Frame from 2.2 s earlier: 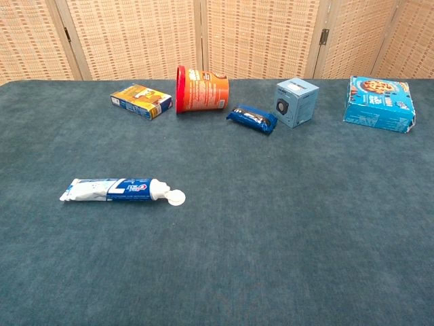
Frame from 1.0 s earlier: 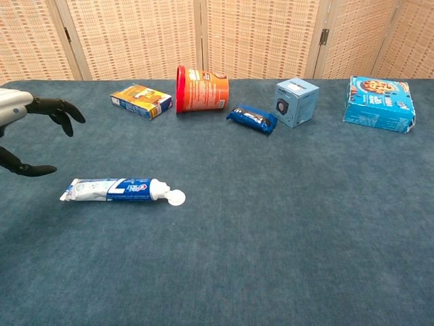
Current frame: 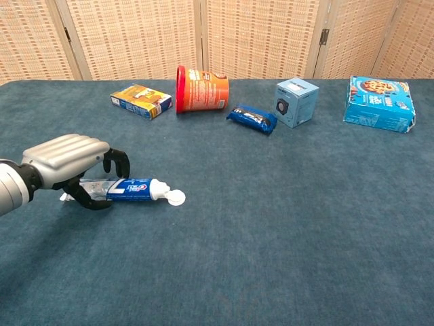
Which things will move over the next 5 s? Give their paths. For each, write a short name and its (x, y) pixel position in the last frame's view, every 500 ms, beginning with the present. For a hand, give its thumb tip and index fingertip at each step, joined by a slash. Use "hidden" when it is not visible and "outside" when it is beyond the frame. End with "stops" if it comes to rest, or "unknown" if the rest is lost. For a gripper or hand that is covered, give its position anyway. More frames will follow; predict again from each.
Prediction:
blue and white toothpaste tube: (120, 190) (121, 190) (123, 174) (142, 133) (177, 91) (189, 76) (187, 72) (187, 76) (187, 94) (181, 100) (172, 85)
left robot hand: (110, 204)/(126, 177) (113, 200)/(128, 179) (116, 182)/(127, 163) (134, 143)/(143, 120) (164, 104)/(174, 76) (176, 90)/(188, 57) (174, 87)/(188, 52) (175, 92)/(188, 57) (175, 109)/(188, 75) (171, 114)/(183, 82) (163, 101)/(172, 67)
right robot hand: outside outside outside outside (341, 95)/(319, 0) (277, 84)/(264, 0) (264, 80)/(253, 0) (261, 77)/(251, 0) (258, 71)/(250, 0) (250, 63)/(245, 0) (229, 43)/(234, 0)

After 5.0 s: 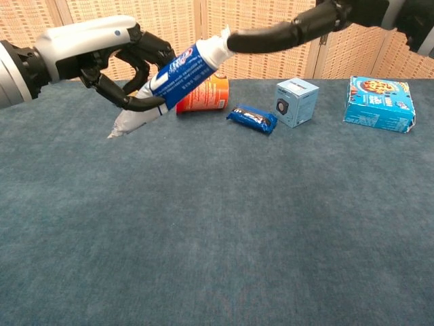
blue and white toothpaste tube: (172, 85) (175, 70) (178, 66) (183, 63) (190, 62) (186, 60) (188, 66) (157, 120) (138, 155) (135, 167) (135, 172)
left robot hand: (163, 101)/(172, 67) (167, 84)/(173, 49) (171, 80)/(176, 44) (174, 77)/(181, 42) (177, 77)/(186, 43) (174, 74)/(183, 41) (175, 77)/(185, 49) (149, 126)/(161, 105) (135, 159)/(145, 142) (130, 165)/(149, 130) (100, 135)/(117, 83)
right robot hand: (229, 43)/(234, 0) (186, 9)/(195, 0) (161, 1)/(173, 0) (147, 3)/(162, 0) (133, 3)/(155, 0) (131, 0)/(150, 0) (130, 0)/(149, 0) outside (317, 0)/(322, 0) (330, 2)/(338, 0) (382, 39)/(397, 0)

